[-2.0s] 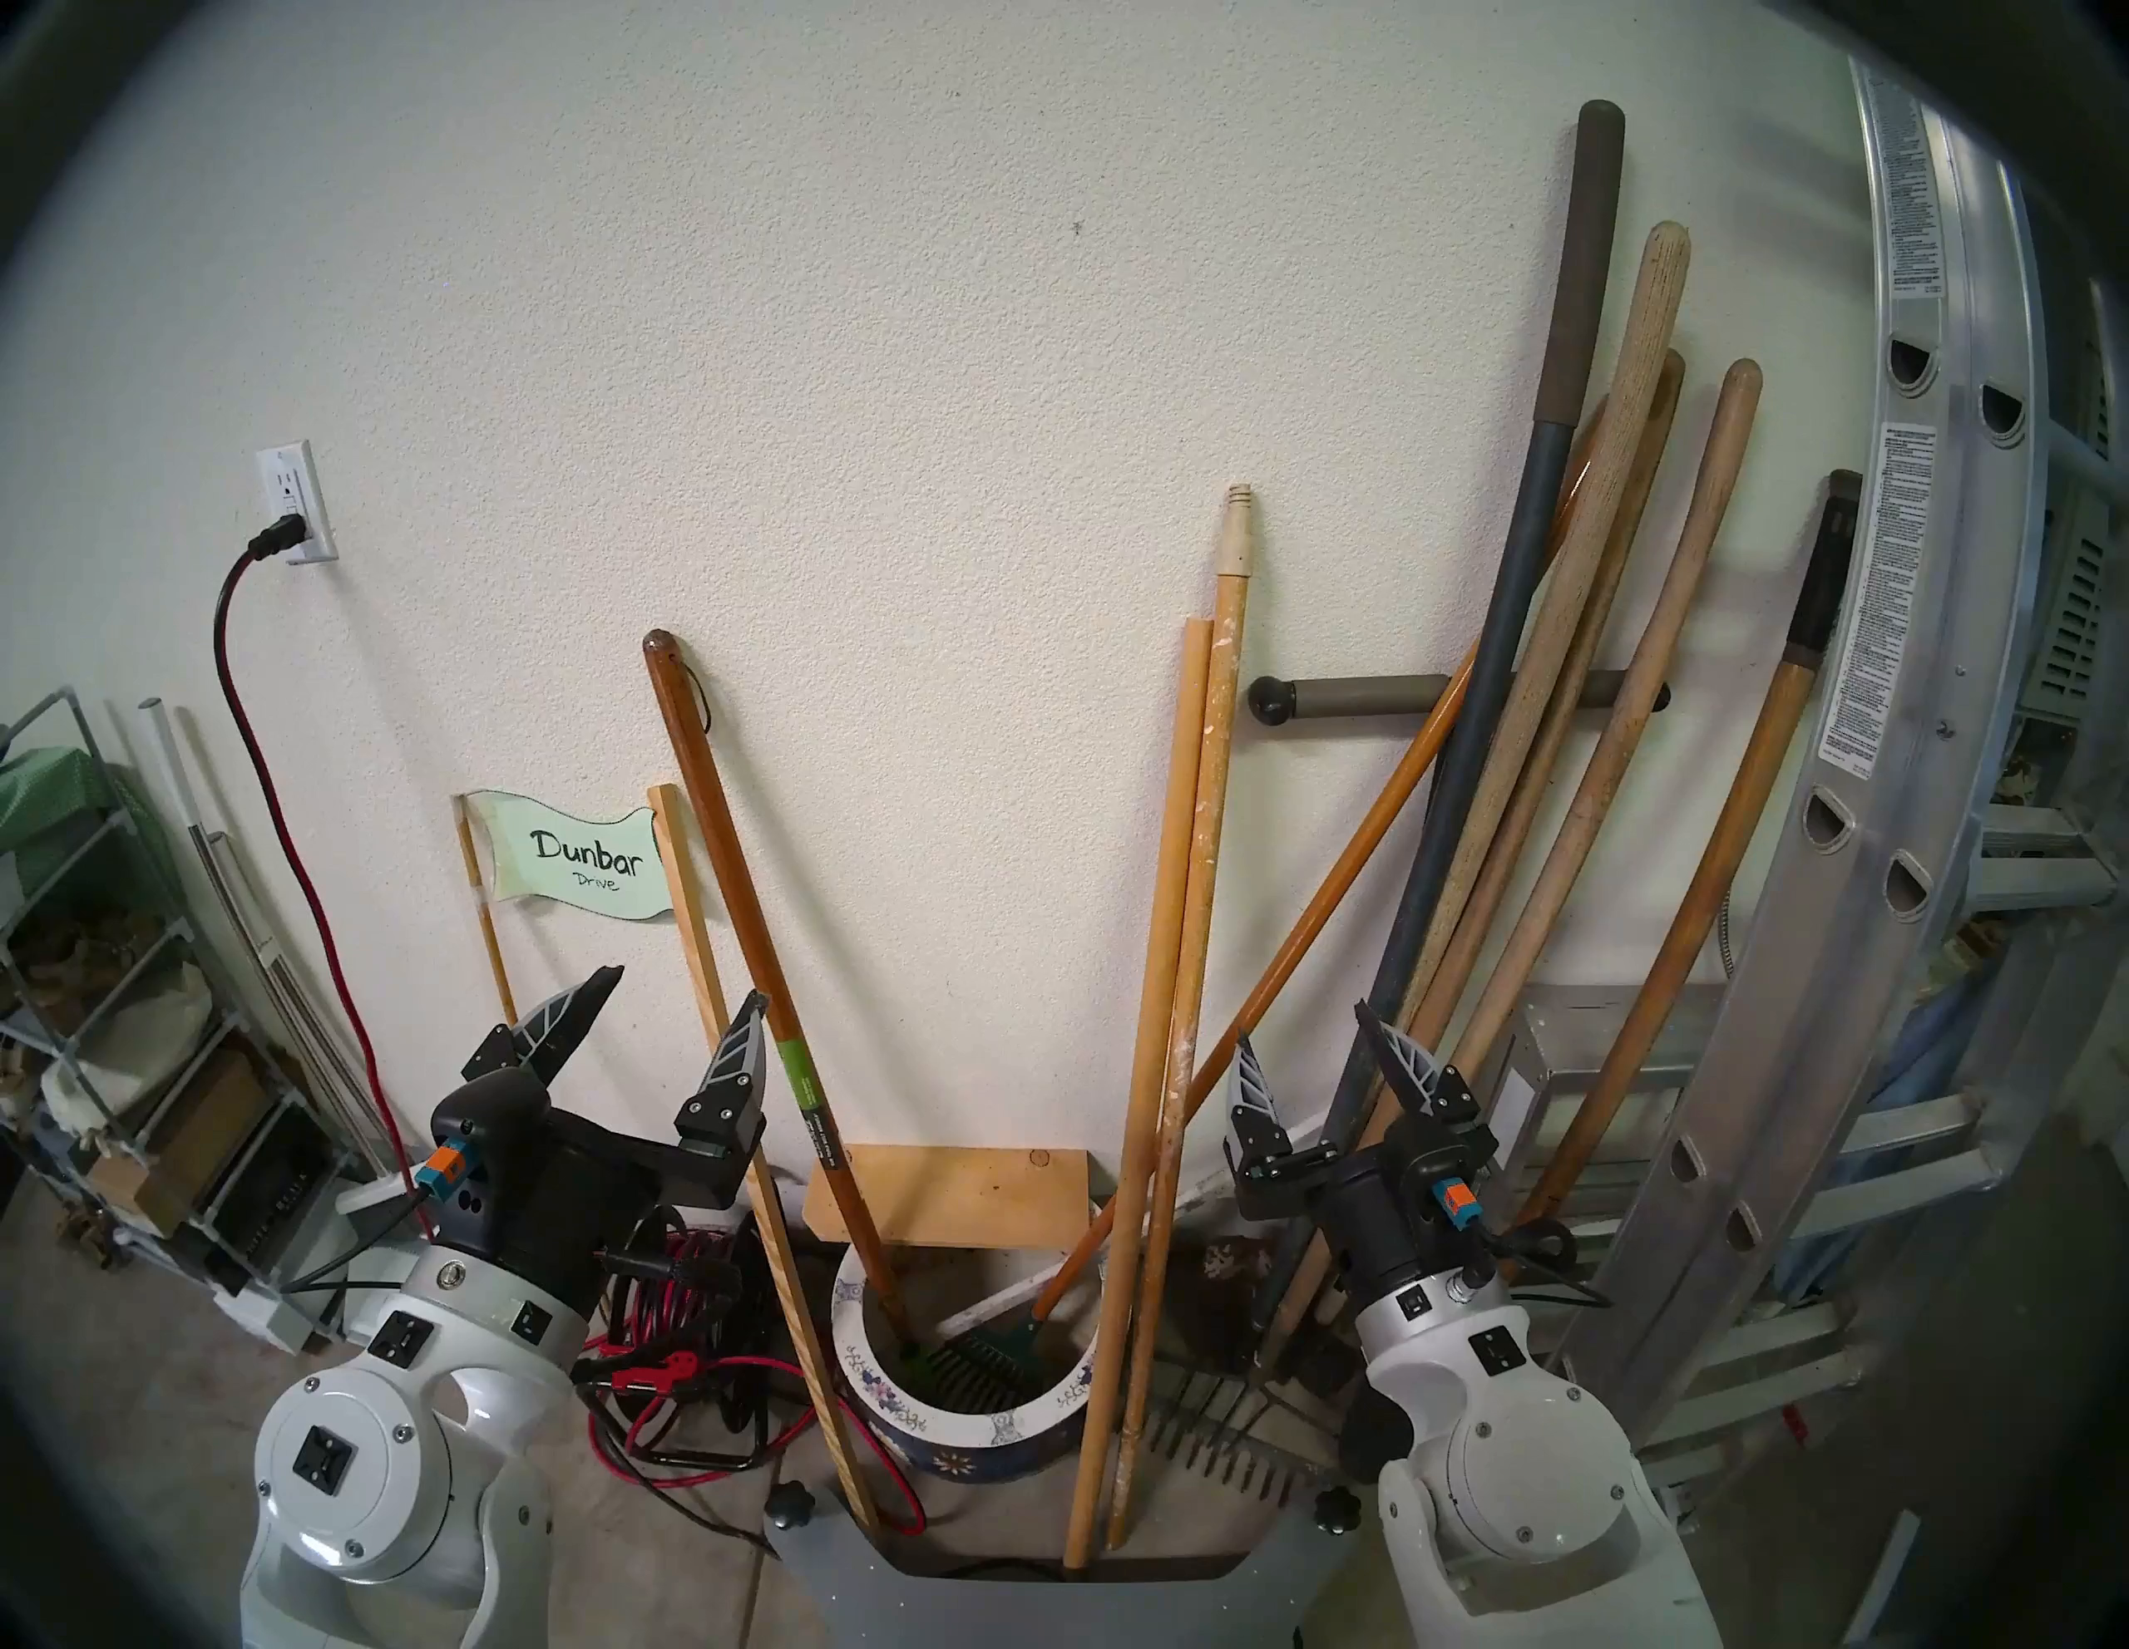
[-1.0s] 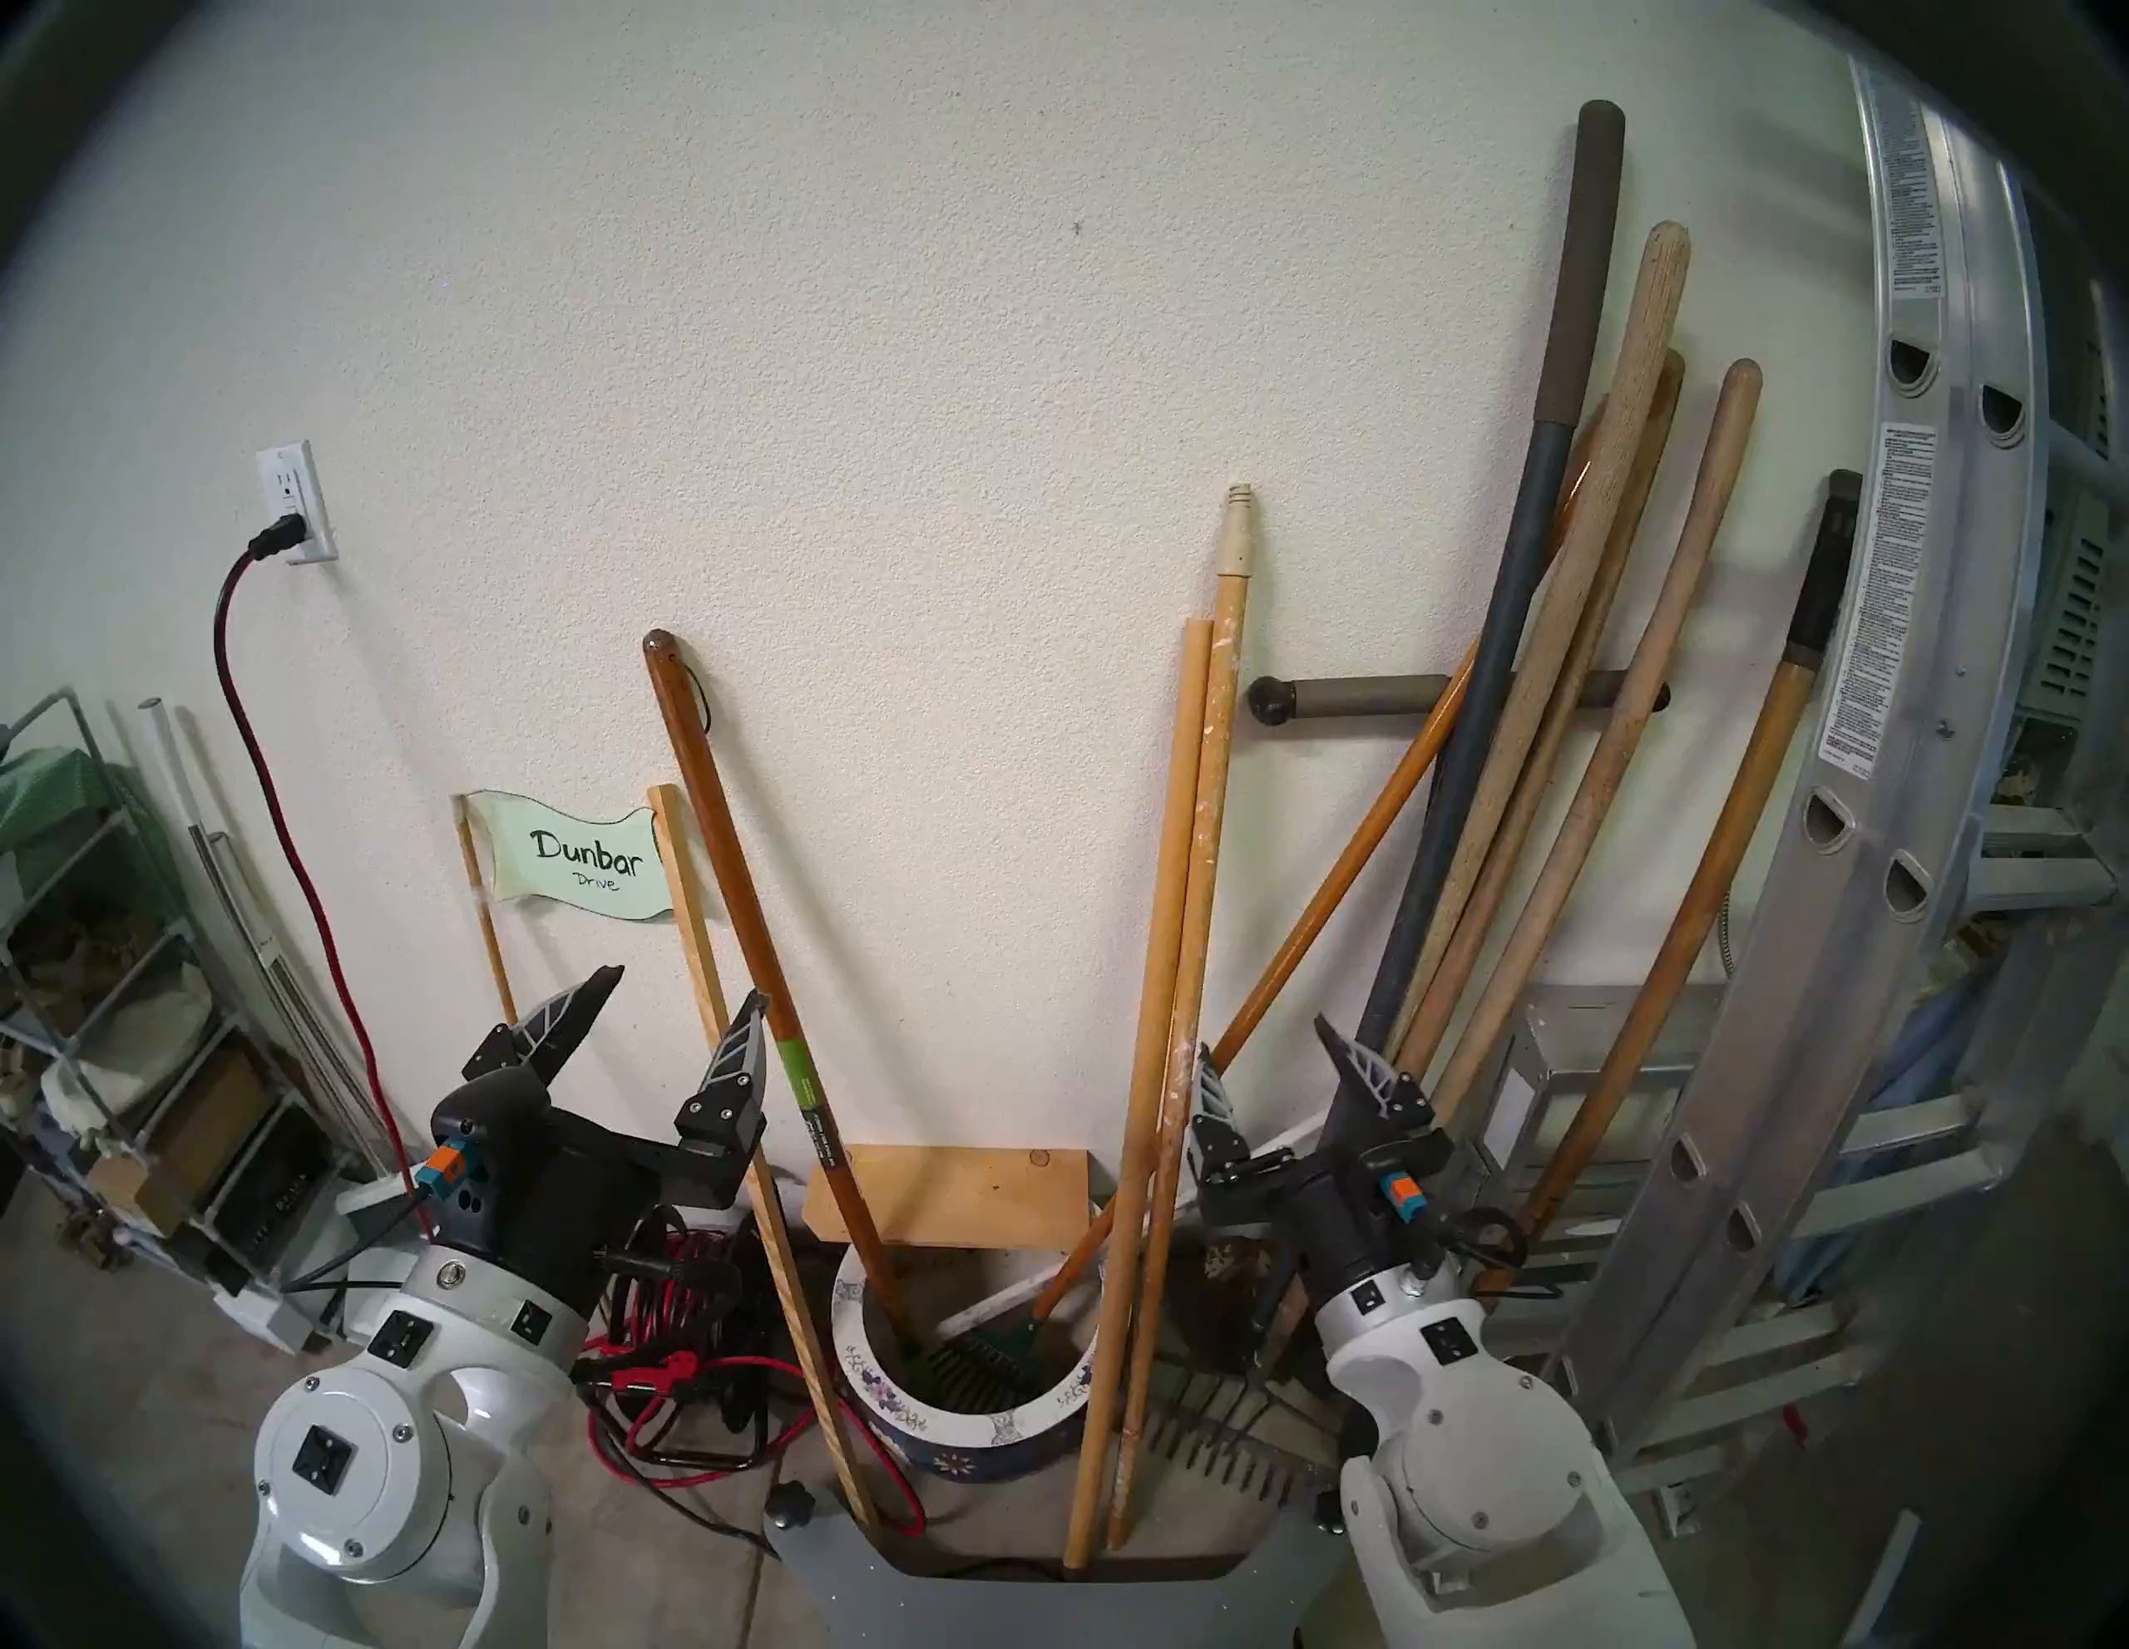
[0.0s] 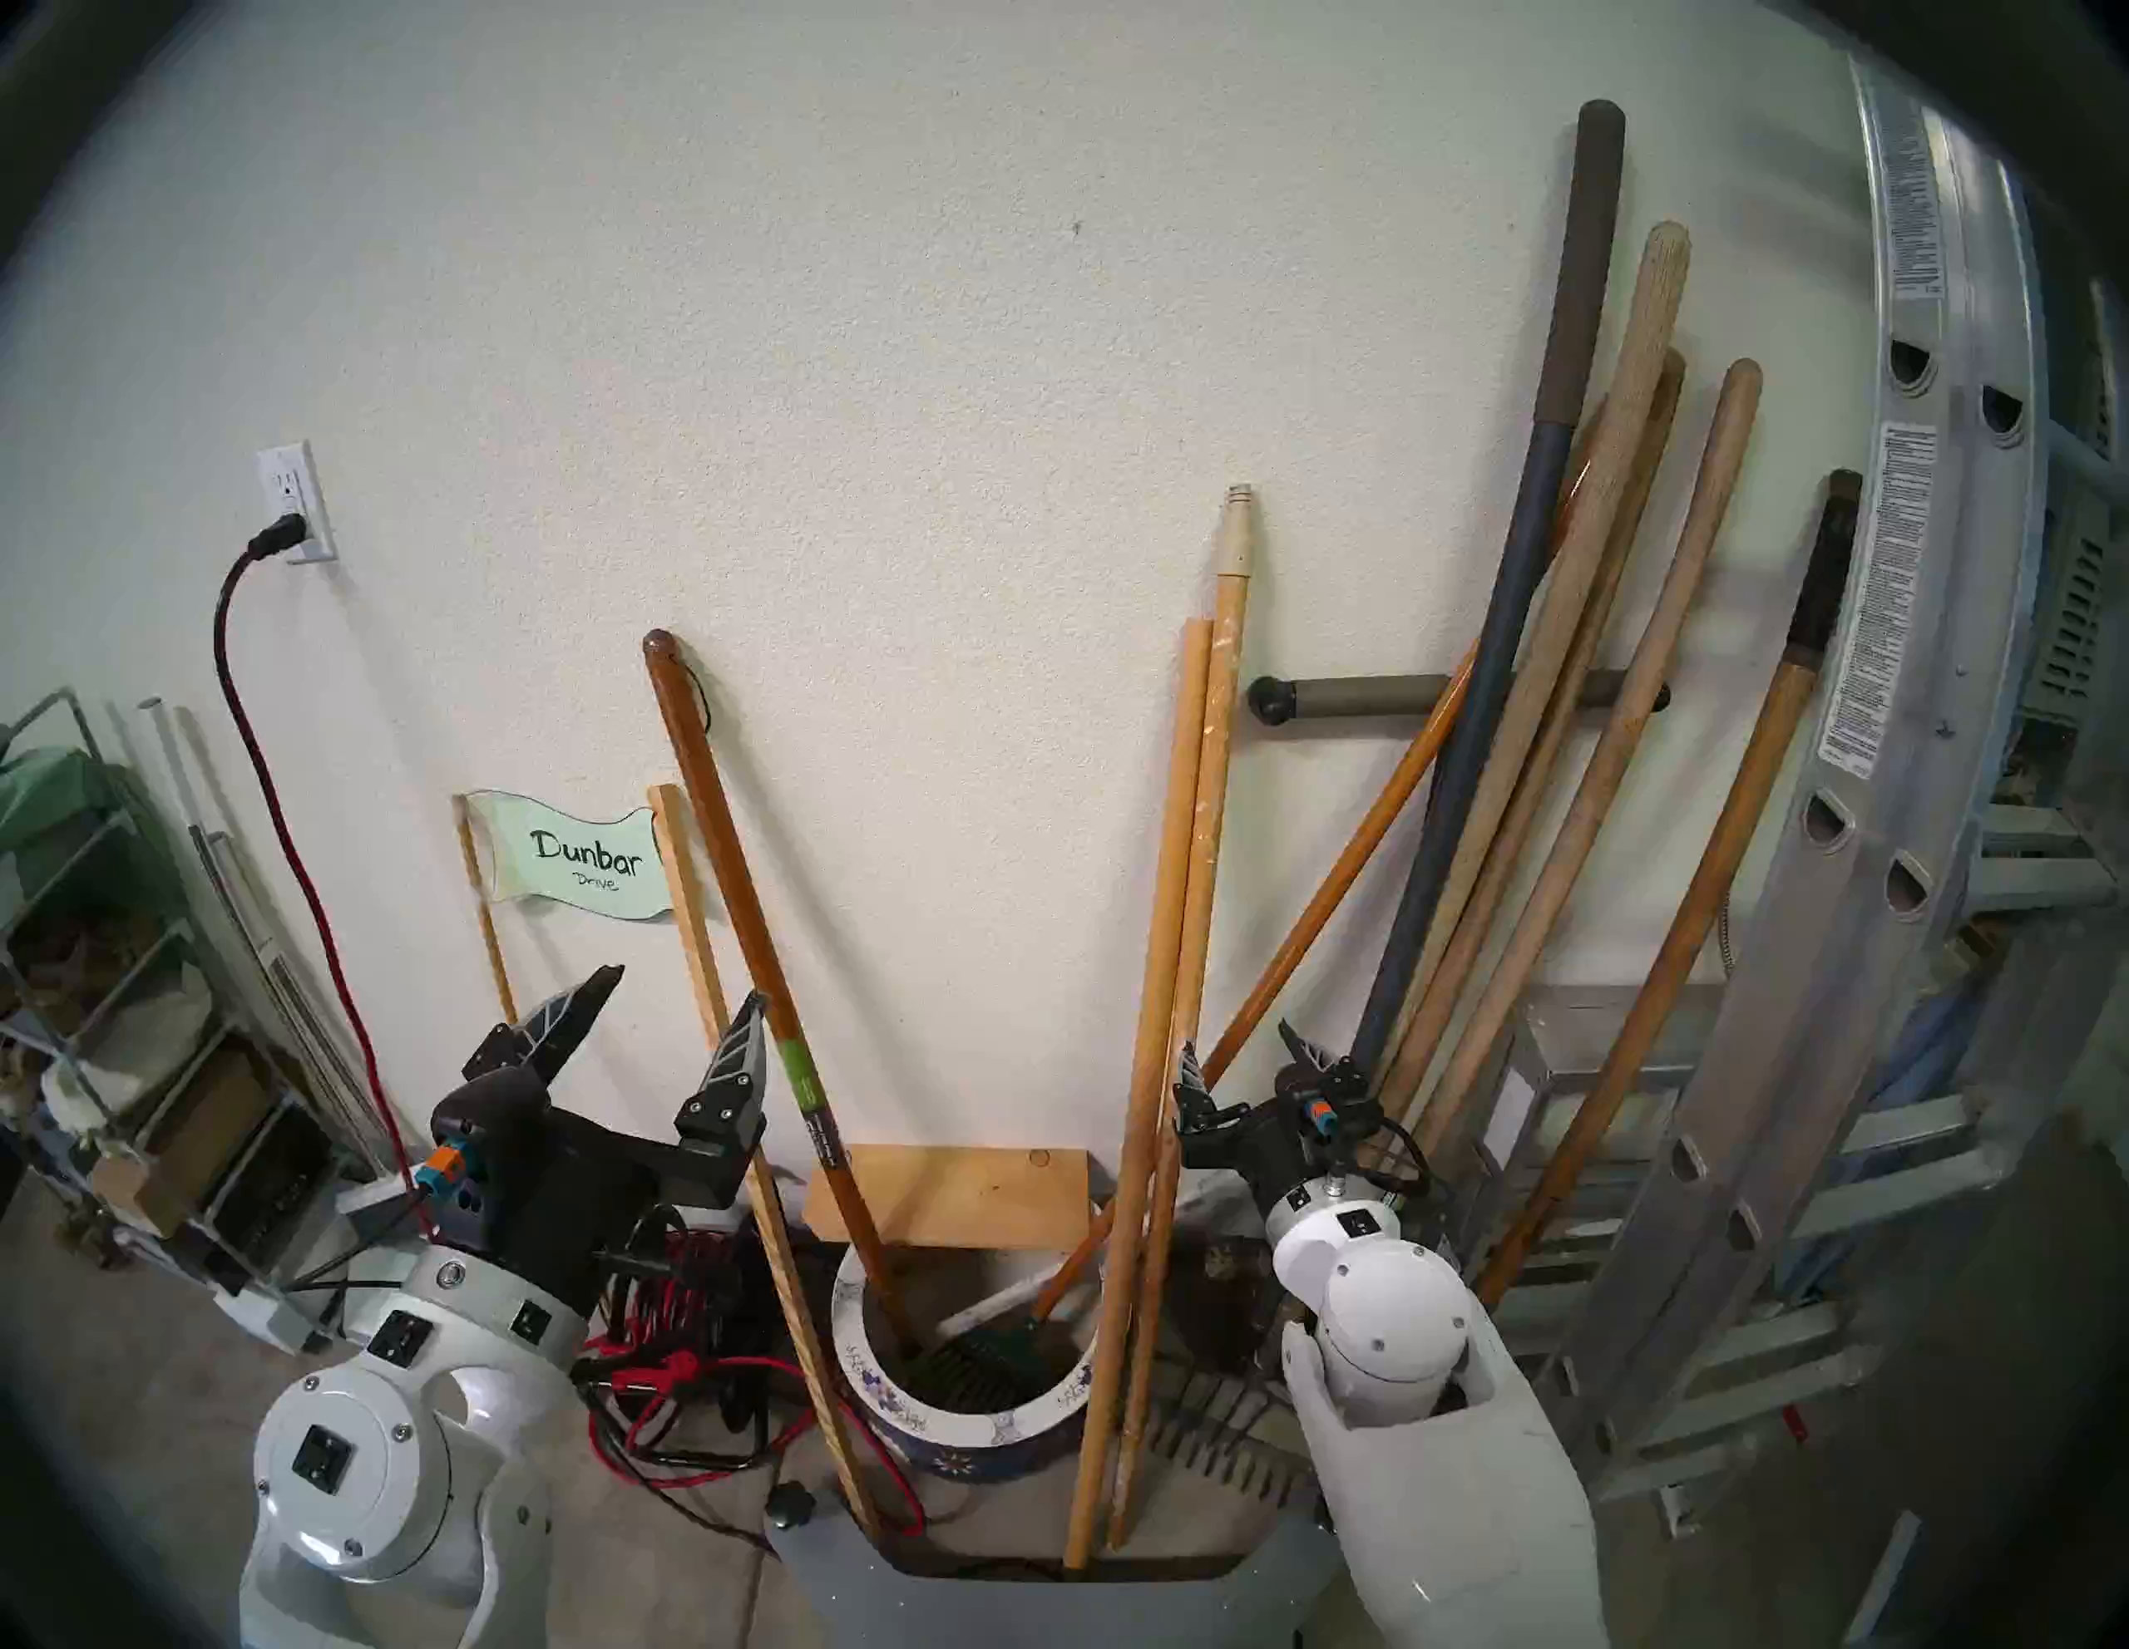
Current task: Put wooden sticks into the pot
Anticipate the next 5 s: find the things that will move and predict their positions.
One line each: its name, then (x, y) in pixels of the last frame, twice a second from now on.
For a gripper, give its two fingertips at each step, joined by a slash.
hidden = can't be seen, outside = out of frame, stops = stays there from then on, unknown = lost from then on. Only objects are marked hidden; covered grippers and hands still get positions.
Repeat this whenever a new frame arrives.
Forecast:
plain wooden stick: (1144, 1087) (1144, 1087) (1144, 1087) (1149, 1088) (1161, 1089) (1177, 1090) (1198, 1083) (1182, 1037) (1174, 954) (1174, 871) (1165, 764)
wooden stick with threaded tip: (1184, 1014) (1184, 1014) (1184, 1014) (1186, 1016) (1189, 1020) (1198, 1023) (1225, 1011) (1213, 970) (1208, 883) (1211, 795) (1206, 697)
robot's right gripper: (1276, 1030)/(1185, 1044) (1251, 1020)/(1165, 1031) (1226, 994)/(1144, 1003) (1200, 995)/(1119, 1006) (1171, 992)/(1135, 998) (1193, 1002)/(1172, 1003) (1220, 1016)/(1199, 1016) (1191, 989)/(1171, 989) (1182, 914)/(1160, 915) (1183, 838)/(1160, 840) (1181, 738)/(1158, 742)

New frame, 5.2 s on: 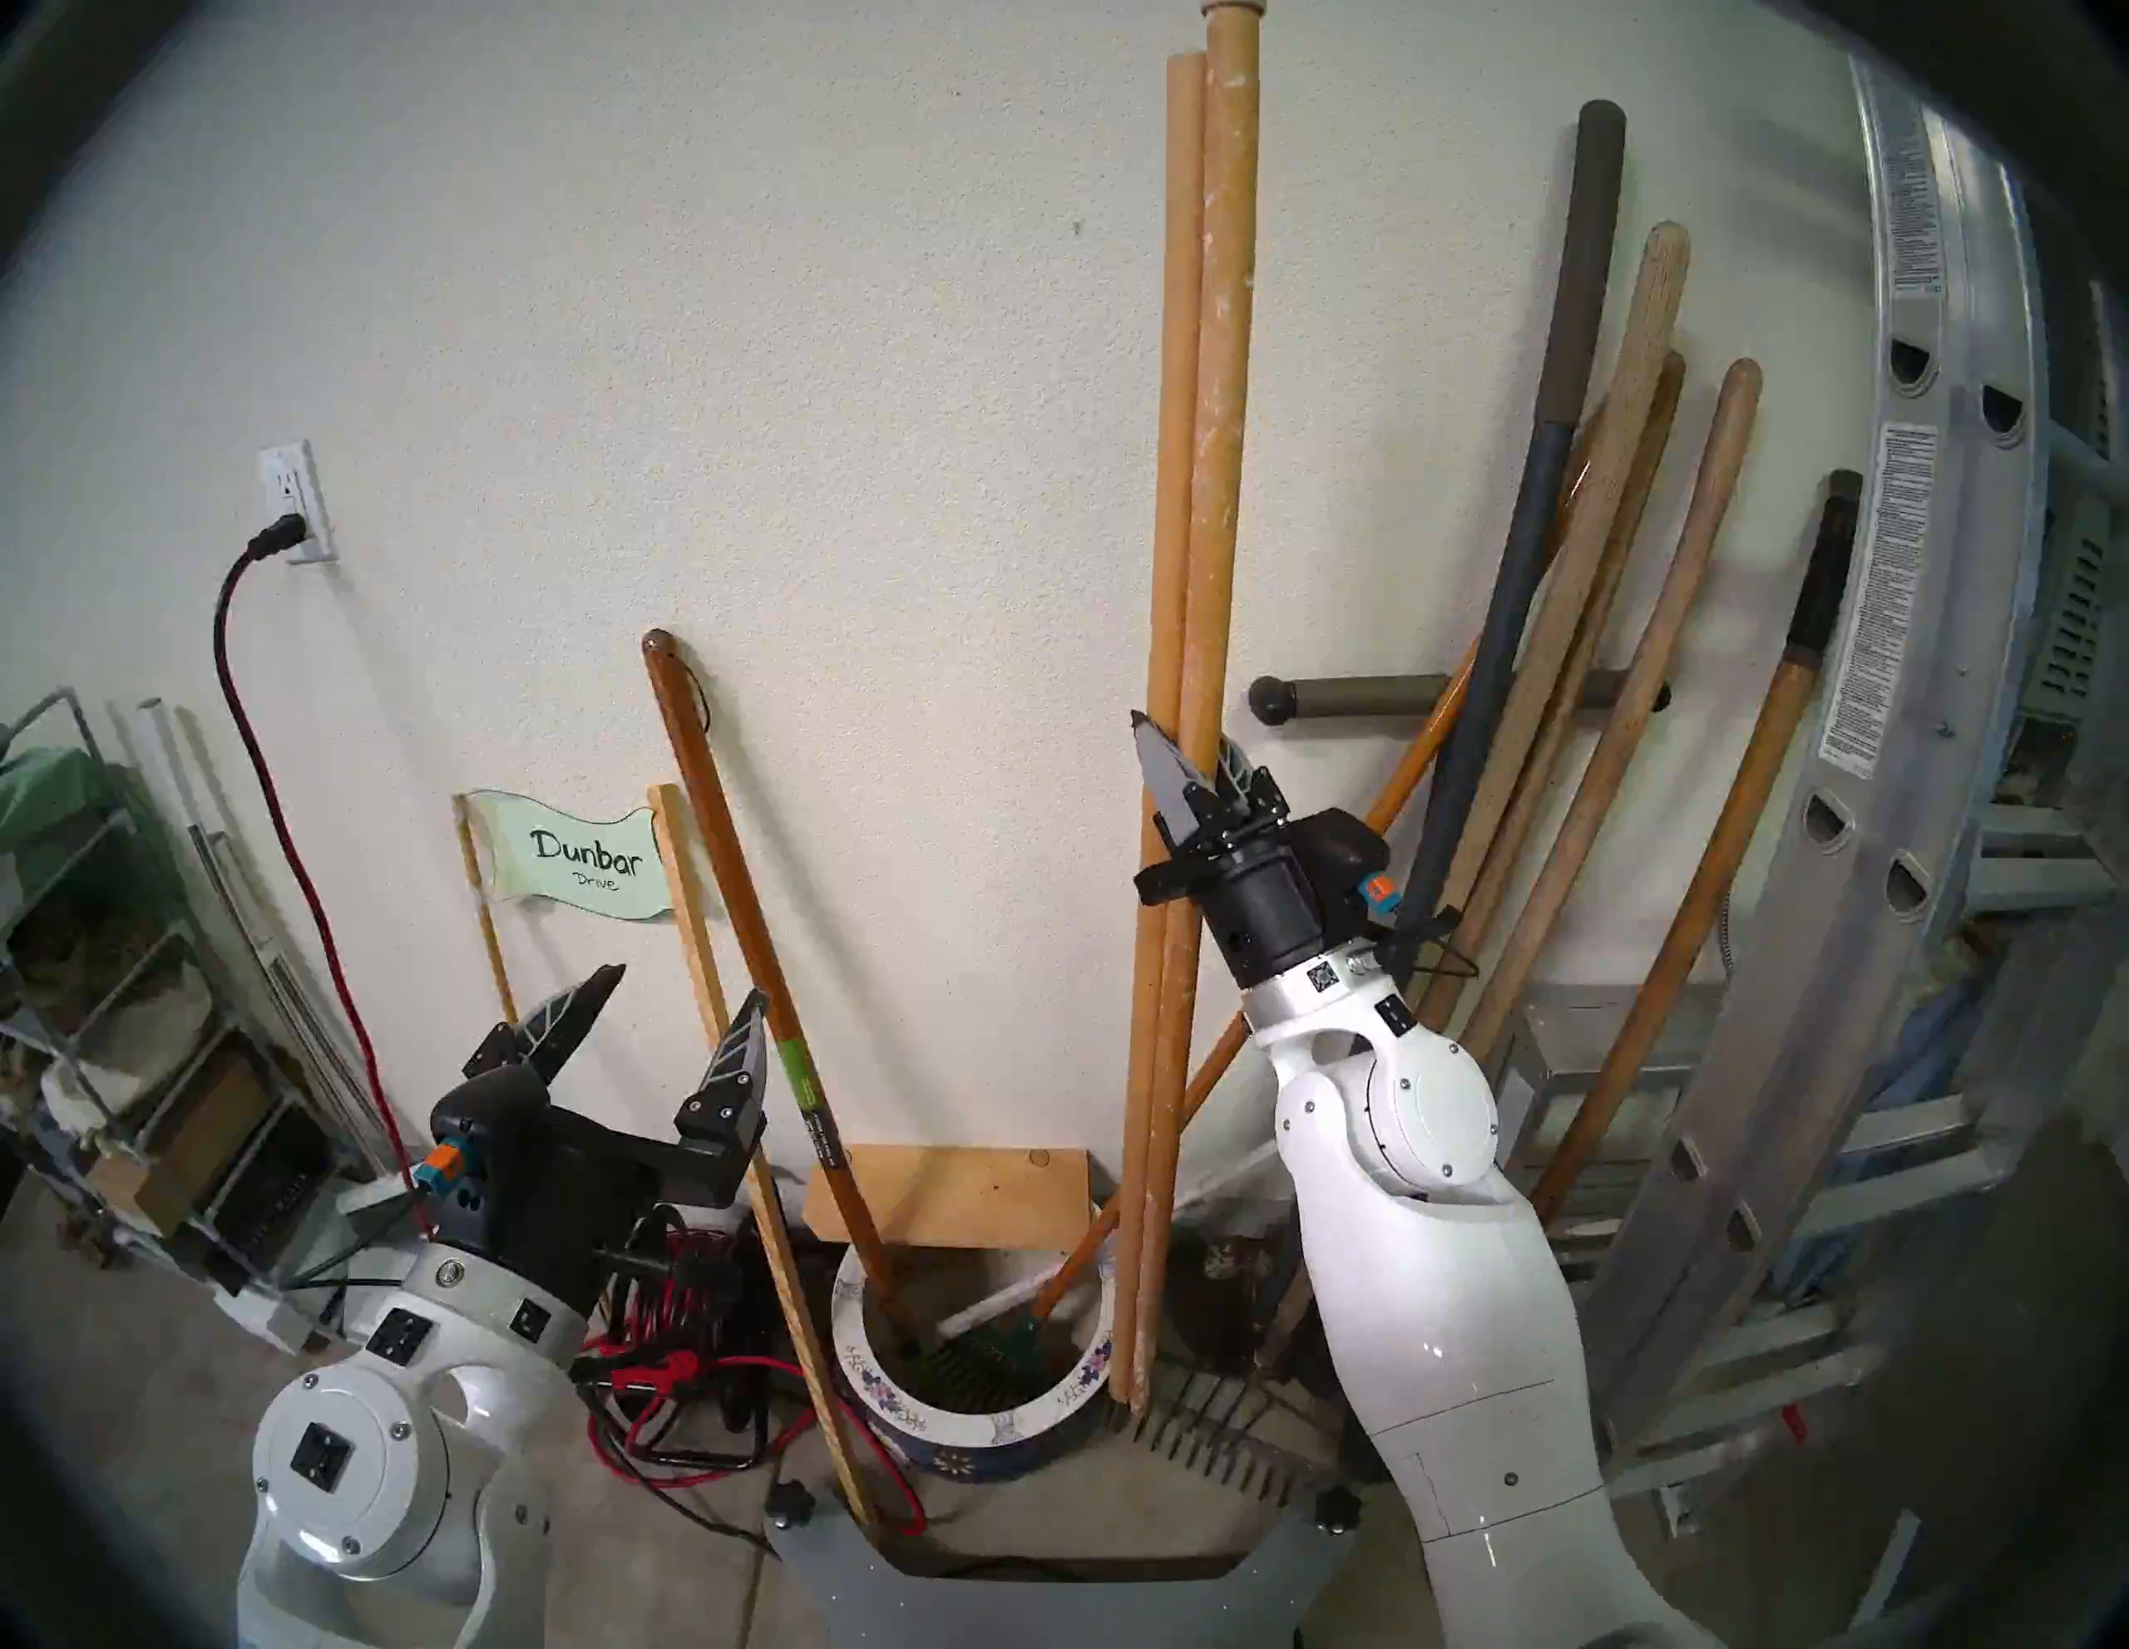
plain wooden stick: (1161, 721) (1174, 602) (1178, 575) (1148, 663) (1126, 725) (1092, 685) (1071, 657) (1059, 644) (1048, 632) (1059, 686) (1070, 740)
wooden stick with threaded tip: (1204, 658) (1231, 552) (1249, 531) (1214, 618) (1188, 693) (1149, 665) (1125, 637) (1110, 622) (1095, 608) (1104, 649) (1114, 690)
robot's right gripper: (1179, 700)/(1154, 704) (1194, 573)/(1167, 577) (1207, 496)/(1181, 497) (1164, 595)/(1142, 593) (1139, 711)/(1116, 707) (1096, 664)/(1069, 660) (1064, 631)/(1037, 628) (1047, 603)/(1022, 602) (1058, 598)/(1034, 596) (1034, 633)/(1012, 632) (1056, 691)/(1034, 691)

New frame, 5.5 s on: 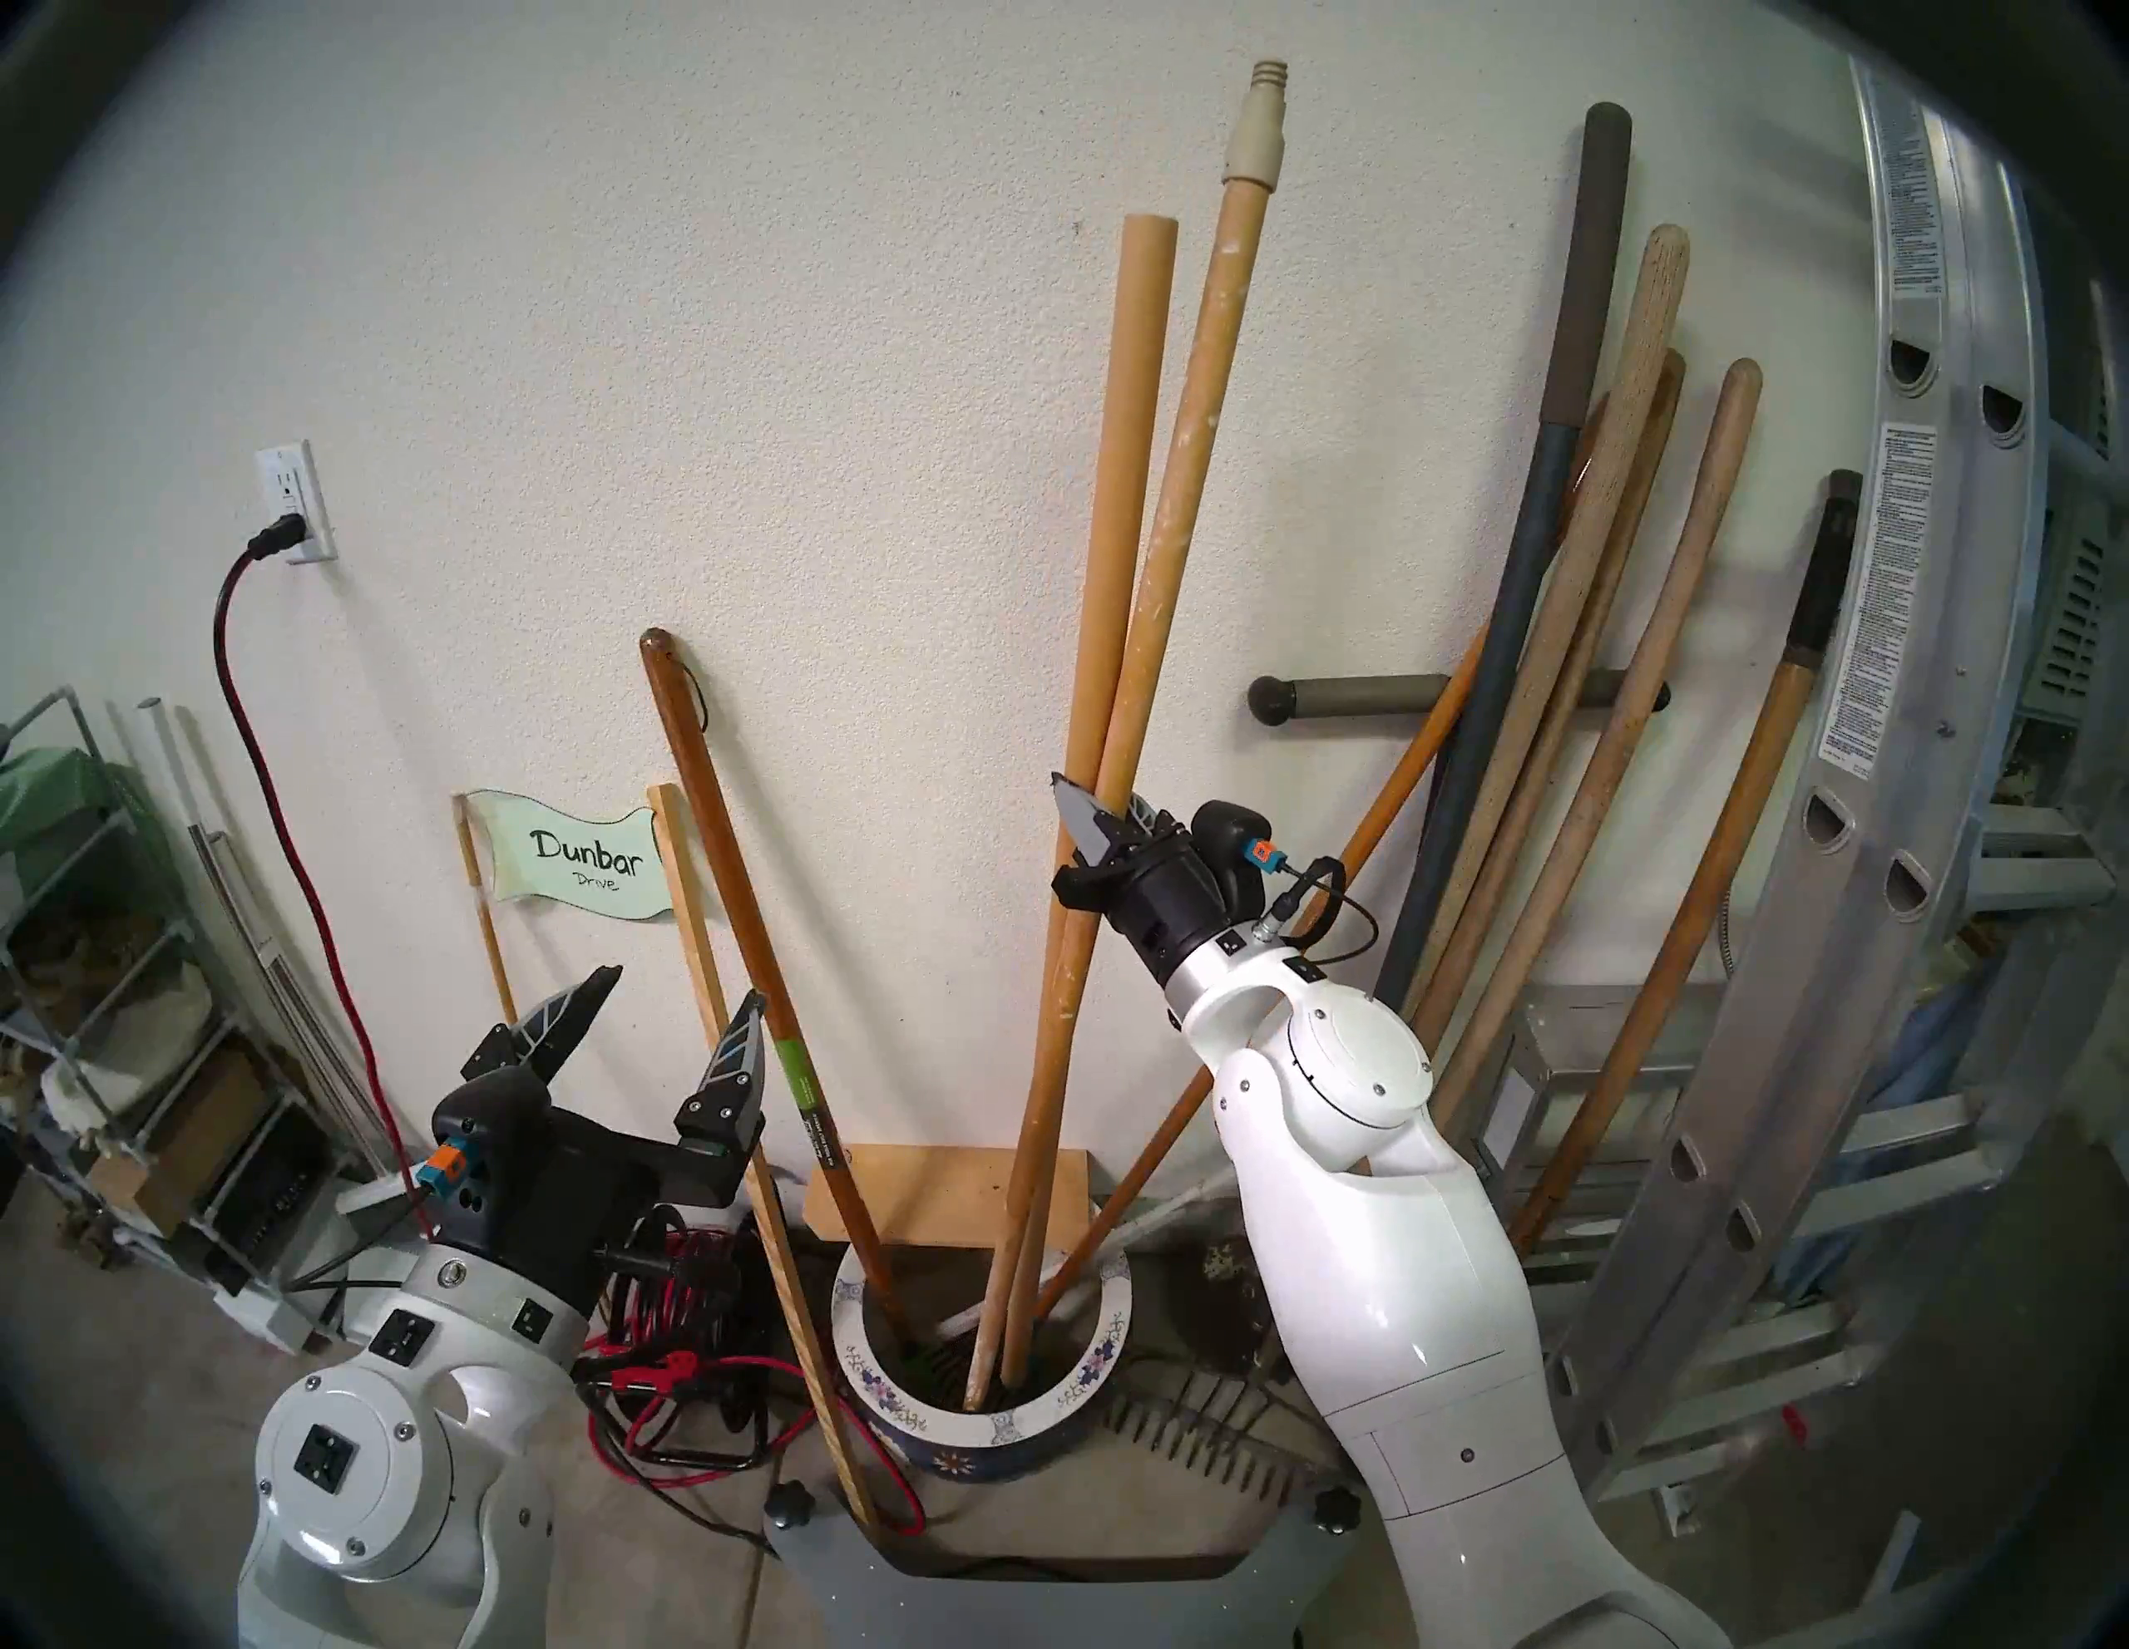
plain wooden stick: (1081, 795) (1087, 872) (1081, 925) (1074, 948) (1063, 951) (1053, 951) (1051, 951) (1065, 953) (1072, 954) (1056, 953) (1025, 950)
wooden stick with threaded tip: (1124, 731) (1128, 809) (1123, 858) (1111, 880) (1090, 886) (1074, 888) (1076, 890) (1099, 902) (1109, 904) (1090, 899) (1053, 890)
robot's right gripper: (1085, 775)/(1065, 775) (1093, 851)/(1073, 851) (1087, 912)/(1068, 911) (1082, 921)/(1063, 919) (1067, 917)/(1049, 915) (1059, 905)/(1041, 904) (1054, 898)/(1037, 897) (1086, 855)/(1021, 847) (1097, 853)/(1024, 843) (1080, 853)/(1007, 846) (1028, 850)/(953, 851)

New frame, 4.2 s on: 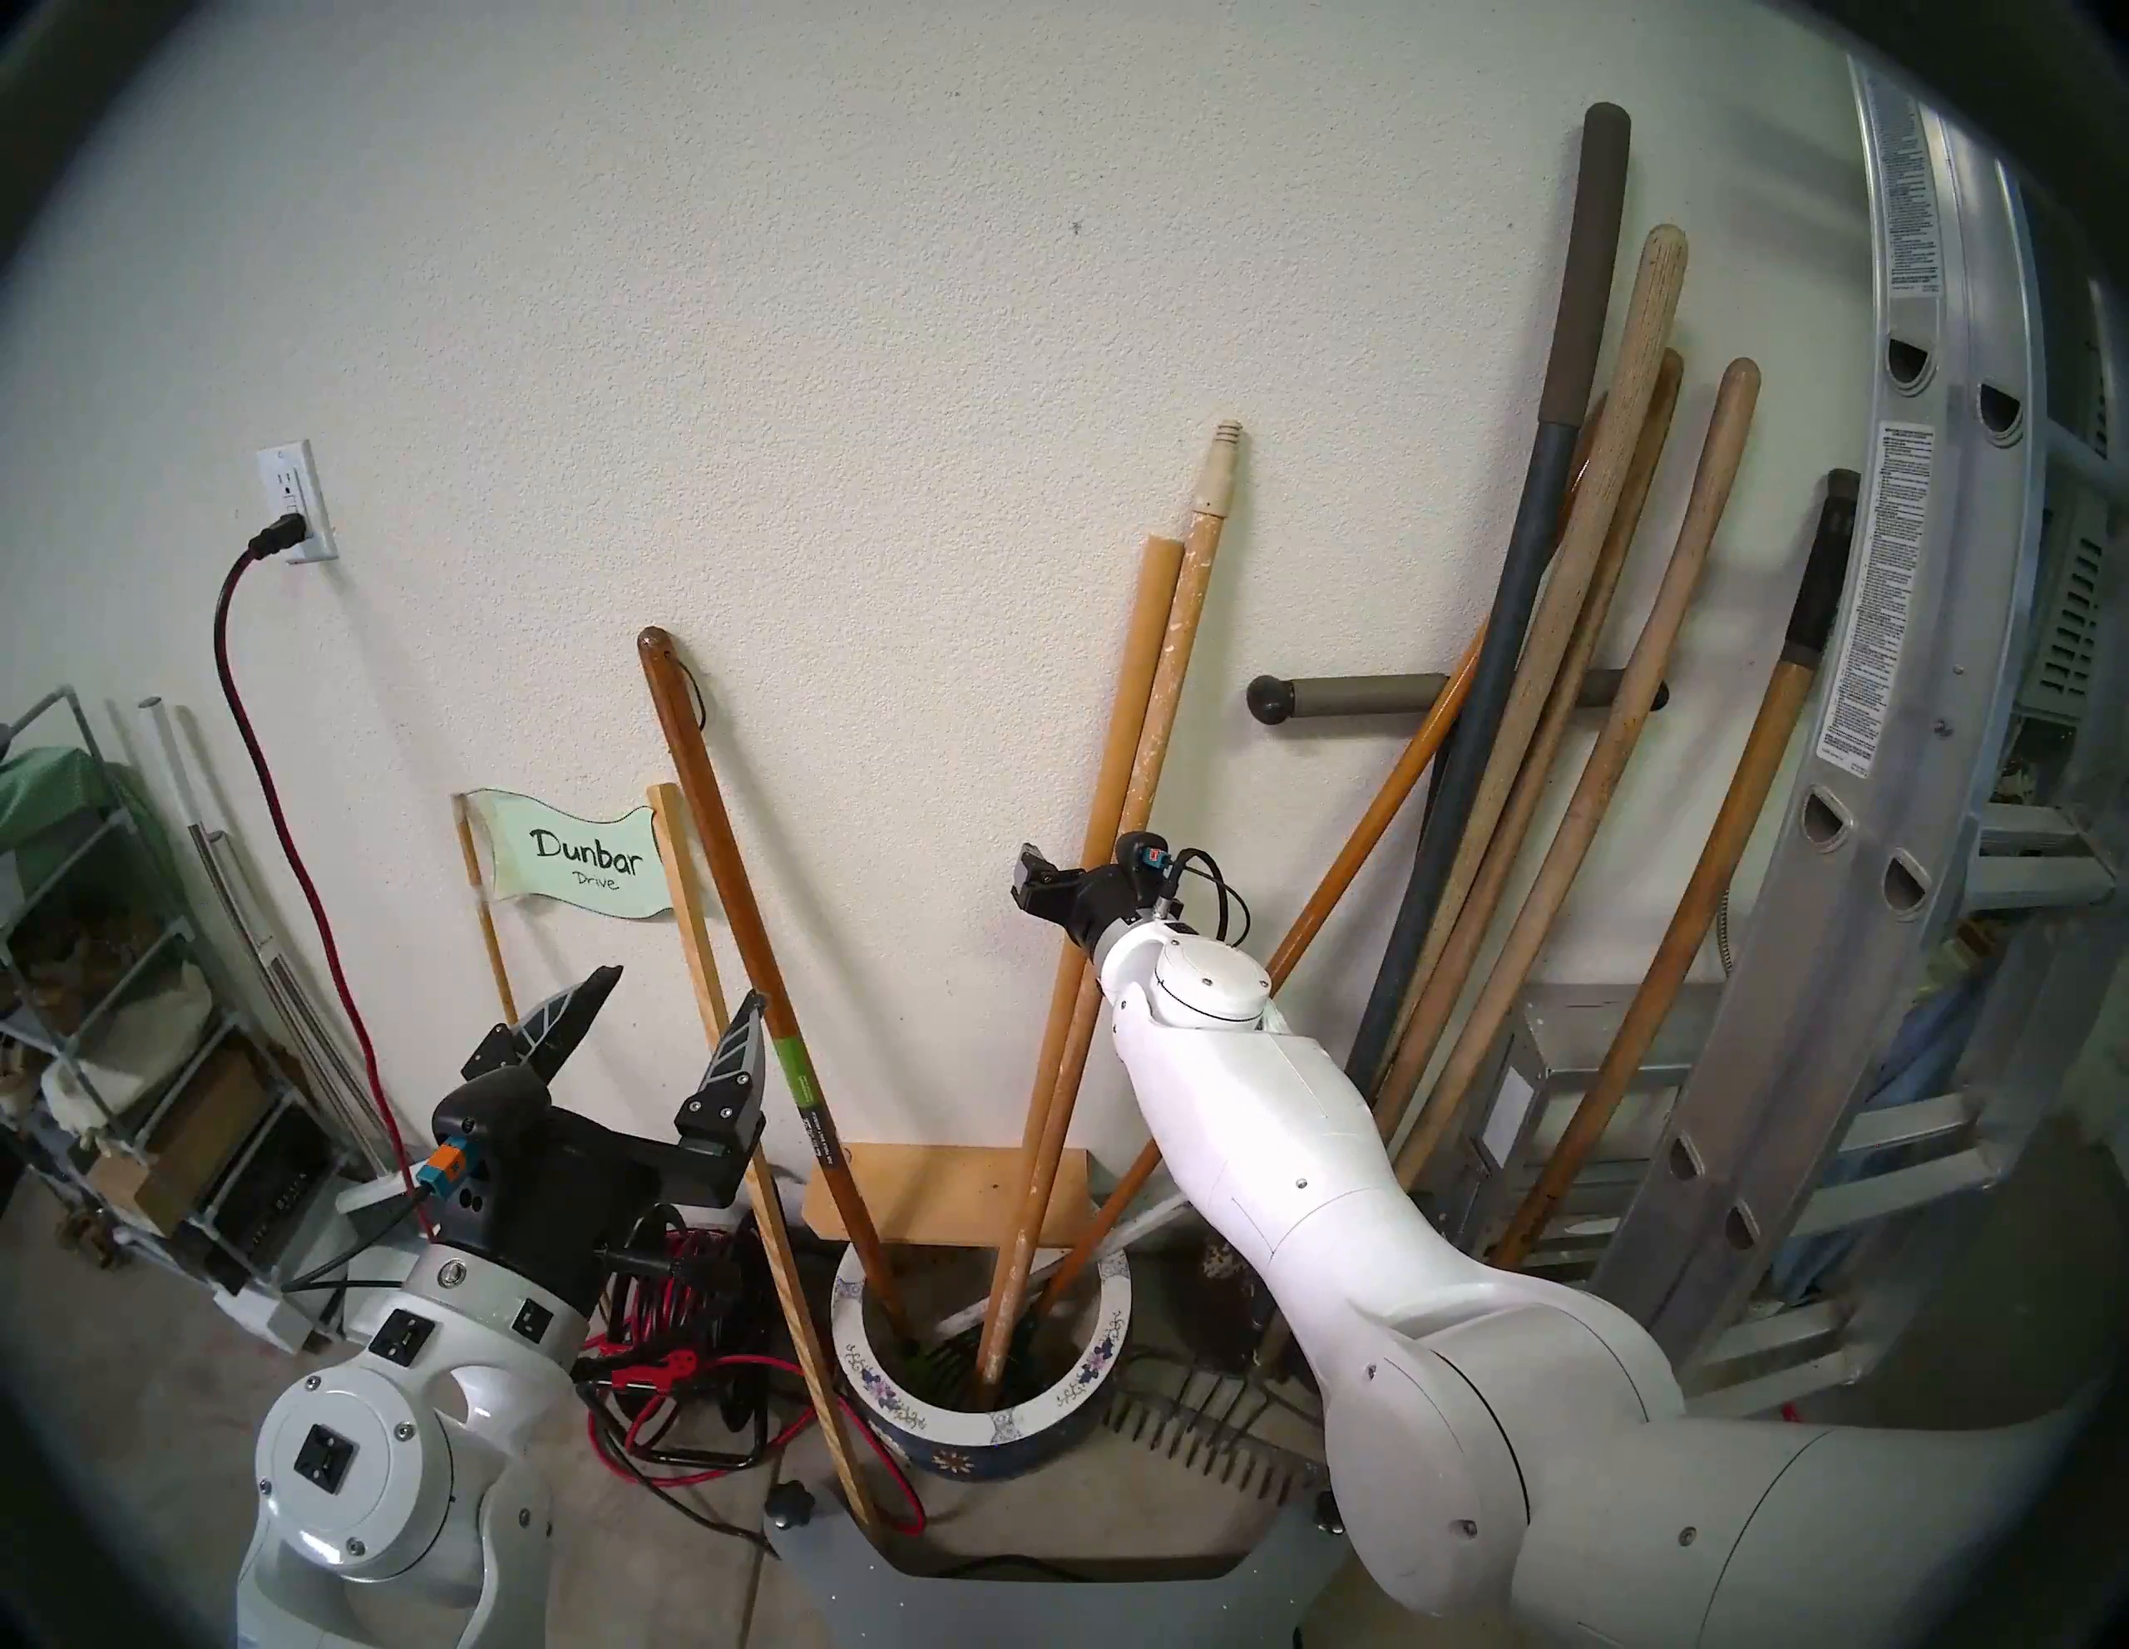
plain wooden stick: (1075, 954) (1044, 952) (1011, 948) (990, 944) stops
wooden stick with threaded tip: (1111, 904) (1075, 895) (1038, 889) stops
robot's right gripper: (1095, 853)/(1022, 844) (1060, 852)/(987, 849) (1012, 849)/(936, 852) (991, 855)/(914, 860) (995, 849)/(917, 853) (1020, 875)/(943, 881) (1034, 921)/(957, 929) (1041, 942)/(965, 950) (1050, 939)/(973, 948) (1084, 969)/(1005, 982) (1146, 983)/(1064, 996)

